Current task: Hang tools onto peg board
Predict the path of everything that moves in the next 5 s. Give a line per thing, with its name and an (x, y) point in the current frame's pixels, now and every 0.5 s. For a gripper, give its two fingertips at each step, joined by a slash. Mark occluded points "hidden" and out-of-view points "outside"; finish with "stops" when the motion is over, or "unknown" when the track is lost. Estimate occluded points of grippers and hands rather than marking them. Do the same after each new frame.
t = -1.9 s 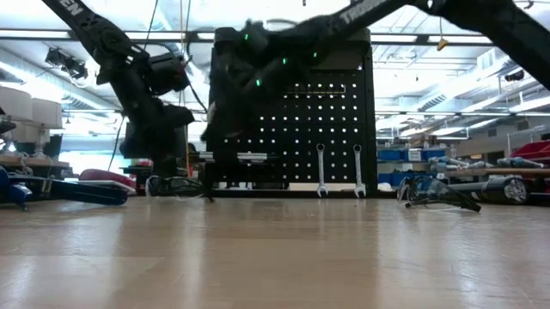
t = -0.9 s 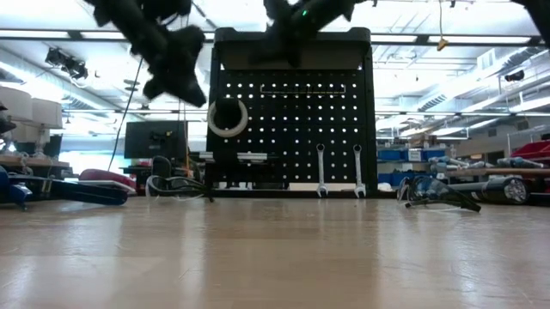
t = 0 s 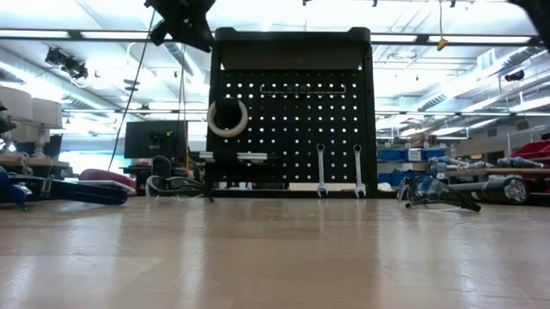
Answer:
robot's left gripper: (211, 51)/(217, 48) (208, 26)/(213, 23) (207, 29)/(211, 25) (207, 27)/(212, 23) (206, 25)/(211, 21) (206, 24)/(211, 20) (218, 5)/outside (245, 2)/outside (266, 20)/(271, 18) (261, 33)/(267, 32) (260, 41)/(272, 37)
robot's right gripper: outside (267, 5)/(273, 9) (263, 8)/(275, 19) (262, 28)/(274, 37) (258, 18)/(268, 28) (254, 20)/(263, 31) (254, 7)/(263, 17) outside outside/(315, 1) outside/(316, 4) outside/(313, 0)

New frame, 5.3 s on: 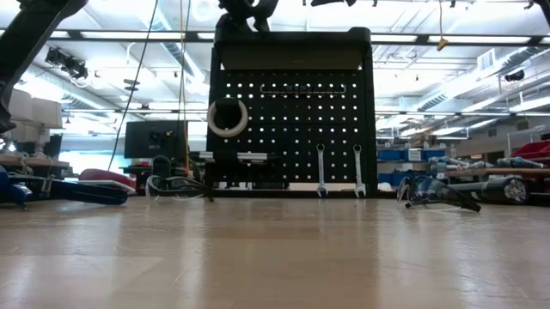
robot's left gripper: (259, 42)/(271, 39) (260, 46)/(266, 44) (264, 42)/(265, 42) (263, 26)/(263, 25) (264, 26)/(272, 23) (262, 42)/(270, 38) (263, 44)/(270, 40) (255, 47)/(262, 44) (264, 44)/(270, 40) (263, 45)/(268, 42) (263, 44)/(264, 44)

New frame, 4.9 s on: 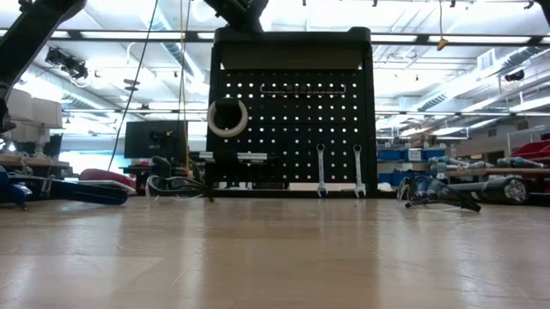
robot's left gripper: (263, 45)/(265, 44) (265, 23)/(266, 23) (260, 27)/(262, 27) (258, 29)/(260, 28) (269, 12)/(276, 11) outside (261, 4)/(268, 12) outside/(270, 8) (269, 3)/(277, 10) (277, 24)/(283, 32) (263, 30)/(268, 39)

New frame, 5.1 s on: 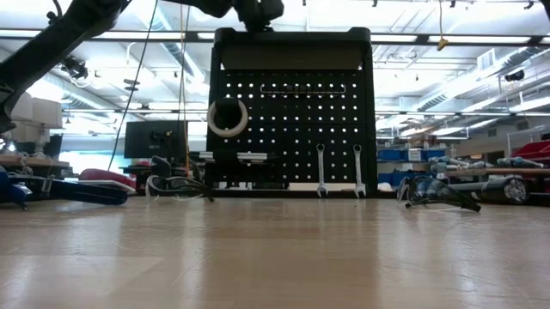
robot's left gripper: (260, 30)/(265, 39) (250, 23)/(254, 26) (256, 39)/(259, 39) (250, 44)/(254, 43) (246, 43)/(248, 42) (244, 48)/(244, 47) (249, 45)/(249, 45) (242, 25)/(242, 25) (256, 33)/(262, 30) (256, 49)/(266, 45) (255, 54)/(264, 51)

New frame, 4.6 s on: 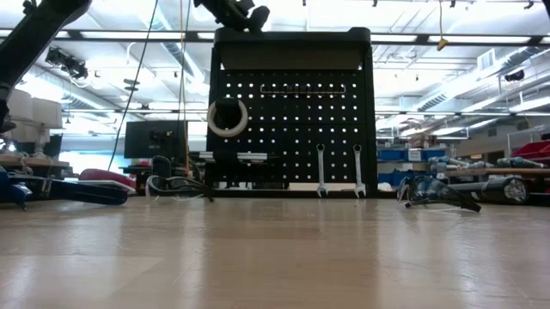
robot's left gripper: (256, 49)/(265, 46) (255, 55)/(264, 52) (260, 55)/(260, 55) (255, 43)/(255, 43) (253, 19)/(253, 19) (258, 39)/(258, 39) (257, 37)/(257, 37) (251, 36)/(252, 36) (249, 27)/(249, 27) (234, 14)/(234, 14) (253, 32)/(253, 32)

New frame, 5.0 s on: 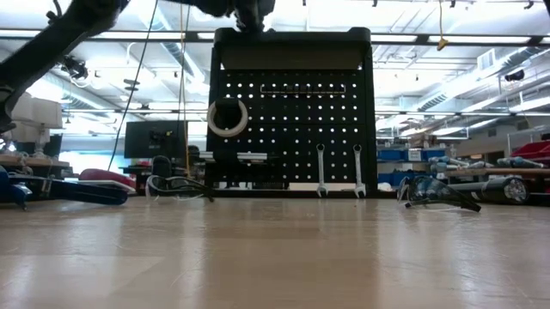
robot's left gripper: (253, 32)/(253, 32) (252, 38)/(252, 38) (243, 38)/(243, 38) (241, 9)/(241, 9) outside (239, 24)/(240, 24) (244, 43)/(256, 37) (250, 39)/(262, 34) (248, 29)/(261, 26) (240, 42)/(254, 38) (243, 48)/(254, 44)

